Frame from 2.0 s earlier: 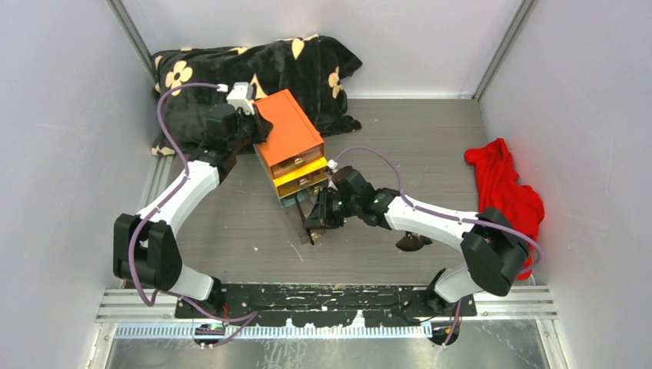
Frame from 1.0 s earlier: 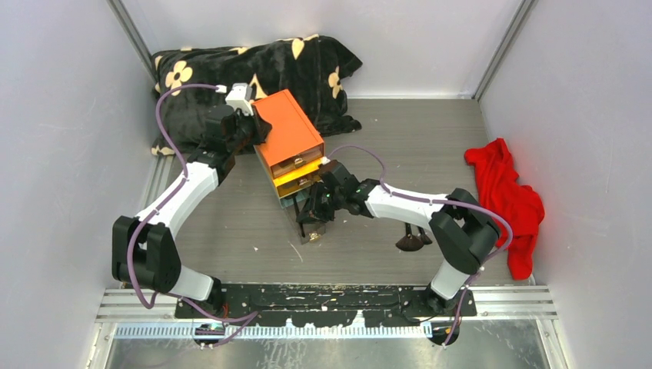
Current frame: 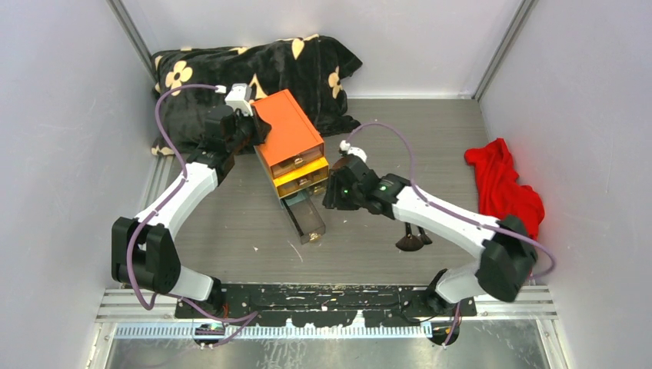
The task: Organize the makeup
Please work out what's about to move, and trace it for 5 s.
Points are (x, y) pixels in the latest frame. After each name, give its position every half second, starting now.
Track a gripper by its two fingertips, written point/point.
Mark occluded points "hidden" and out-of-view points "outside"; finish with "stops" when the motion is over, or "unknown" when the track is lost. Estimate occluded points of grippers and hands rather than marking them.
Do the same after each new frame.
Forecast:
black fan makeup brush: (409, 224) (409, 224) (409, 224) (407, 223) (397, 218) (374, 209) (328, 221) (313, 221) (306, 222) (300, 223) (301, 226)
robot's right gripper: (325, 202)/(337, 202) (385, 232)/(399, 232) (400, 224)/(415, 226) (401, 223)/(415, 226) (401, 215)/(405, 216) (373, 205)/(377, 205) (323, 215)/(327, 216) (299, 214)/(303, 215) (304, 227)/(308, 228) (295, 216)/(298, 218) (298, 221)/(301, 223)

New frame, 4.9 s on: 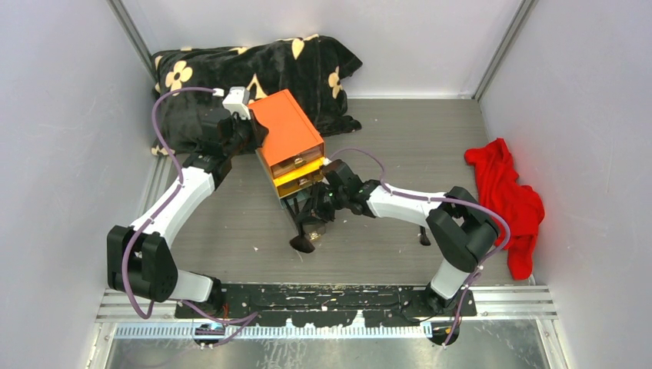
black round-tipped makeup brush: (422, 218) (422, 218) (422, 218) (422, 218) (422, 218) (422, 218) (422, 218) (412, 215) (382, 206) (352, 197) (311, 210)
robot's right gripper: (297, 220)/(300, 222) (301, 217)/(304, 219) (298, 205)/(303, 208) (297, 207)/(306, 211) (317, 196)/(327, 197) (389, 218)/(418, 220) (406, 219)/(433, 227) (409, 220)/(421, 225) (412, 219)/(413, 220) (353, 199)/(355, 199) (302, 214)/(304, 214)

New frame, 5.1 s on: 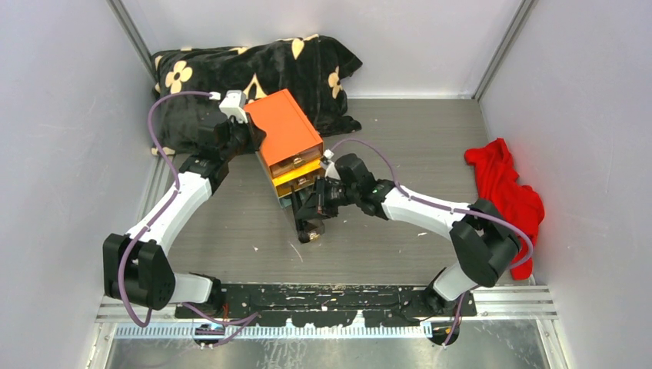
clear organizer drawer with gold knob: (304, 217) (304, 217) (304, 217) (304, 217) (304, 217) (304, 217) (304, 217) (303, 217) (301, 215) (297, 207) (289, 193)
robot's right gripper: (298, 217)/(299, 217) (301, 228)/(302, 228) (299, 224)/(301, 225) (299, 210)/(301, 211) (300, 208)/(306, 212) (303, 205)/(309, 206) (348, 233)/(348, 233) (339, 228)/(339, 228) (315, 231)/(315, 231) (310, 220)/(310, 220) (302, 205)/(302, 205)

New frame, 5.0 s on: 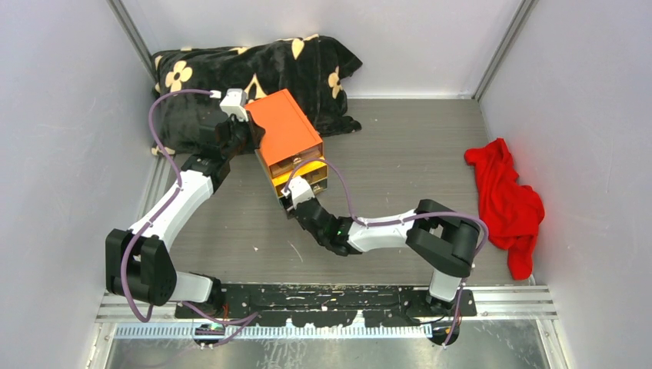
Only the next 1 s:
robot's left gripper: (262, 130)/(262, 130) (262, 129)/(262, 130) (243, 134)/(270, 135)
robot's right gripper: (302, 203)/(302, 203) (301, 189)/(301, 189) (293, 193)/(319, 176)

